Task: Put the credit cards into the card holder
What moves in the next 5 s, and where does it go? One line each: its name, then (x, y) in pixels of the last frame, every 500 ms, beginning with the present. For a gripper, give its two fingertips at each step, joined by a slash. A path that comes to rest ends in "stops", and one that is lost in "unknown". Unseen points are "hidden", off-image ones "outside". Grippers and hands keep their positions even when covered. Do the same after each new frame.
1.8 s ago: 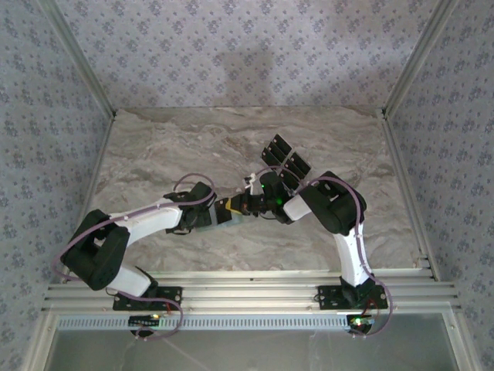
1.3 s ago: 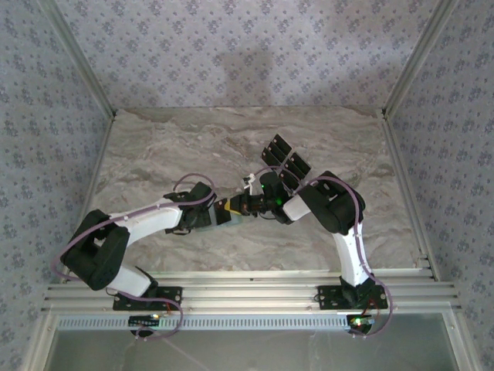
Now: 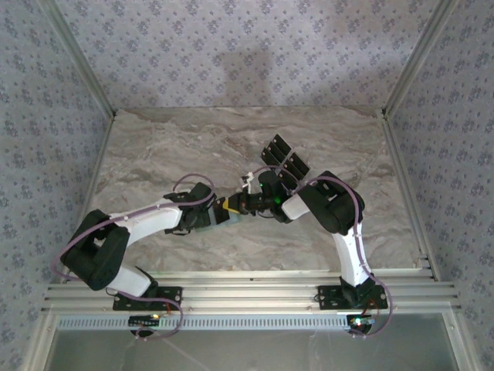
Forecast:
clear rack of black cards: (285, 163) (289, 166) (293, 169) stops
robot's right gripper: (223, 206)/(224, 206) (225, 209)/(225, 209) (233, 212)/(233, 213) (227, 207)/(227, 207) (224, 203)/(224, 203) (223, 204)/(224, 204) stops

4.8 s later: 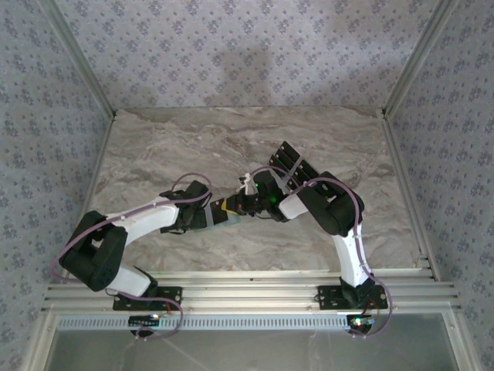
pale green card holder: (215, 216) (215, 216) (215, 216) (215, 216) (217, 216) (226, 216) stops
robot's right gripper: (223, 207)/(223, 208) (222, 208)/(222, 208) (221, 208)/(221, 209) (219, 209)/(219, 209) (214, 205)/(221, 209) (222, 208)/(233, 211) (224, 205)/(235, 206) (236, 206)/(241, 206) (236, 207)/(238, 207) (232, 214)/(234, 213) (226, 214)/(228, 214)

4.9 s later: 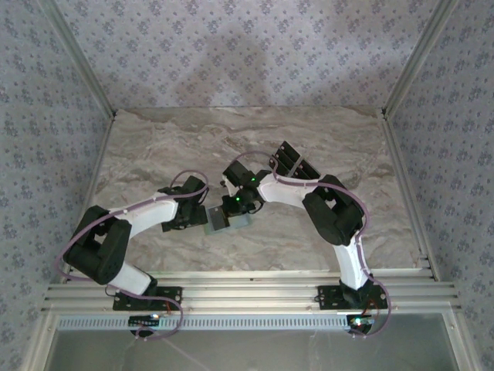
robot's left gripper: (172, 225)/(198, 219) (168, 224)/(194, 218) (168, 225)/(194, 219) (169, 225)/(195, 219) (170, 224)/(195, 219) (174, 218)/(199, 213) (181, 220)/(206, 216) (184, 216)/(209, 212) (173, 220)/(199, 214) (175, 224)/(200, 218) (175, 224)/(200, 218)
robot's right gripper: (226, 215)/(228, 214) (230, 210)/(232, 210) (227, 215)/(228, 215) (223, 220)/(224, 220) (223, 219)/(226, 219) (229, 220)/(232, 220) (234, 219)/(237, 218) (240, 215)/(243, 214) (232, 208)/(234, 207) (231, 215)/(232, 215) (228, 217)/(229, 217)

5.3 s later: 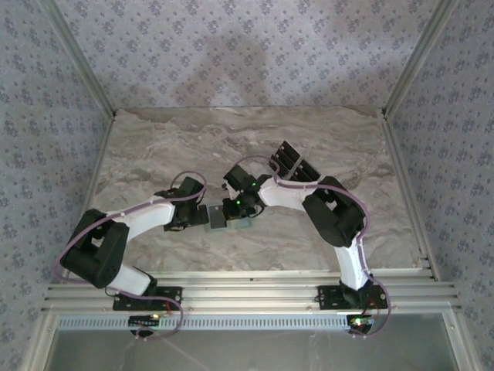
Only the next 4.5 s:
robot's left gripper: (175, 224)/(200, 218) (175, 224)/(200, 218) (172, 219)/(198, 213) (176, 217)/(202, 212) (187, 218)/(213, 215) (193, 222)/(219, 218) (201, 222)/(226, 220) (205, 225)/(230, 224) (202, 224)/(226, 222) (201, 224)/(226, 223)
robot's right gripper: (227, 218)/(228, 217) (225, 219)/(226, 219) (227, 204)/(238, 203) (232, 210)/(243, 208) (230, 212)/(243, 210) (224, 212)/(237, 211) (222, 211)/(235, 211) (222, 211)/(235, 211) (223, 211)/(235, 211) (227, 209)/(240, 210)

